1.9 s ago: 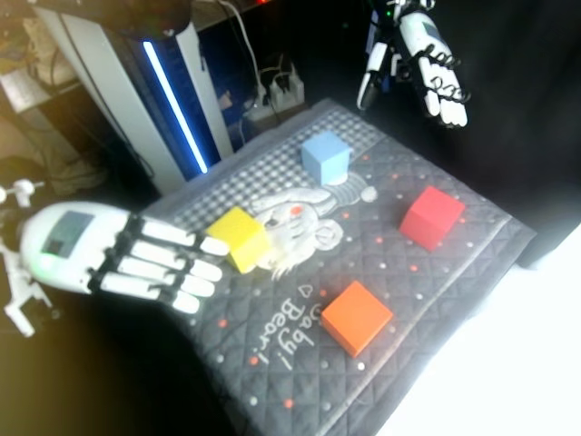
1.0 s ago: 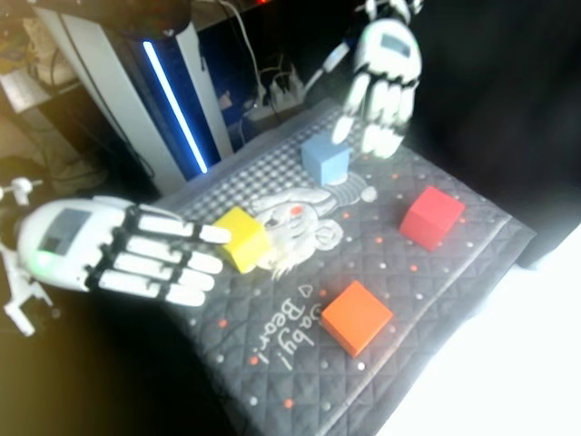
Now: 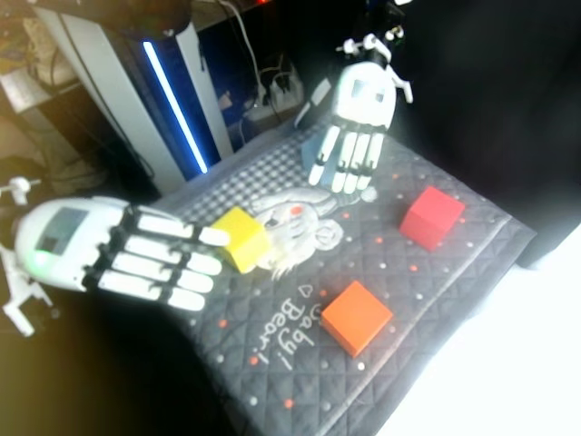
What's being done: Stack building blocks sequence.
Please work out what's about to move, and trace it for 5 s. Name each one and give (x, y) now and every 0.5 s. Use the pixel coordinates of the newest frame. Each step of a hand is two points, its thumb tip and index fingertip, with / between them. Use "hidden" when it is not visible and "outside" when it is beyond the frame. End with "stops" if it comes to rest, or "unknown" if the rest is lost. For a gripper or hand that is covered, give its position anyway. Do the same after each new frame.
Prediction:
light blue cube: (326, 158) (327, 159) (339, 143) (384, 136) (432, 158) (448, 177) (447, 185) (443, 189) (445, 189) (445, 190) (451, 196)
right robot hand: (296, 126)/(311, 183) (308, 131)/(319, 179) (322, 116)/(338, 160) (360, 112)/(395, 161) (408, 141)/(458, 178) (423, 160)/(477, 198) (420, 168)/(473, 207) (414, 174)/(465, 216) (416, 174)/(466, 215) (416, 175)/(468, 218) (416, 177)/(476, 225)

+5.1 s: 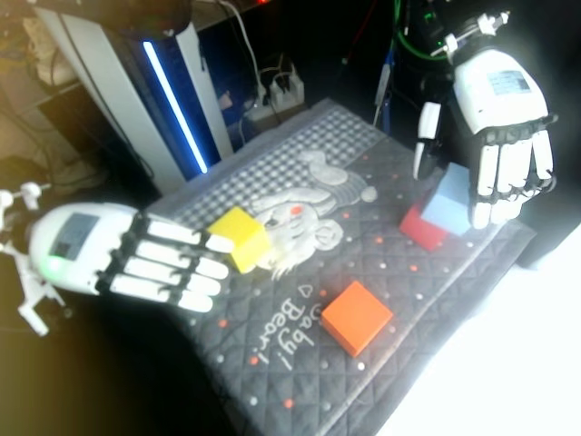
yellow cube: (240, 239) (240, 239) (240, 239) (240, 239) (240, 239) (240, 239) (247, 241) (269, 251) (302, 268) (328, 282) (355, 296)
left robot hand: (162, 233)/(233, 246) (160, 234)/(233, 247) (161, 218)/(234, 227) (177, 204)/(244, 200) (197, 209)/(263, 198) (218, 218)/(283, 203) (225, 225)/(281, 221) (241, 231)/(302, 230) (270, 247)/(338, 253) (296, 261)/(371, 269) (322, 274)/(403, 285)
right robot hand: (416, 178)/(479, 227) (404, 171)/(482, 222) (370, 126)/(470, 153) (333, 100)/(413, 119) (325, 97)/(402, 116) (326, 98)/(403, 120) (325, 98)/(401, 123) (325, 100)/(402, 127) (326, 102)/(402, 131) (326, 103)/(400, 133) (327, 105)/(399, 134)

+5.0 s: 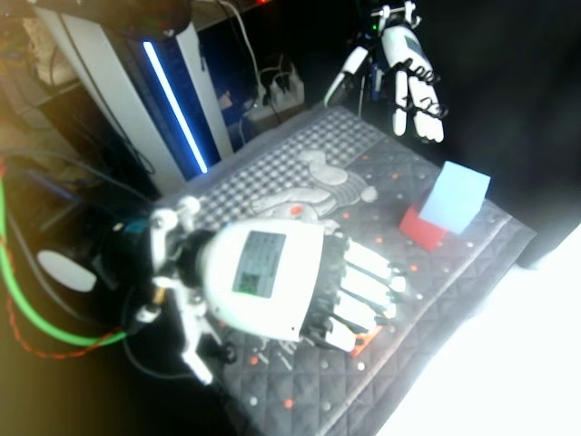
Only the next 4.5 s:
yellow cube: (355, 296) (360, 303) (361, 309) stops
left robot hand: (322, 274)/(403, 285) (328, 280)/(406, 289) (331, 286)/(407, 299) (331, 289)/(408, 306) (330, 287)/(417, 307) (329, 284)/(426, 305) (325, 276)/(425, 292) (322, 262)/(428, 274) (295, 213)/(406, 196) (147, 132)/(214, 130)
right robot hand: (327, 105)/(399, 134) (325, 105)/(398, 135) (324, 105)/(396, 135) (321, 103)/(393, 136) (320, 102)/(393, 136) (320, 102)/(393, 136) (319, 102)/(391, 137) (320, 104)/(392, 138) (319, 102)/(394, 136) (331, 74)/(435, 60)

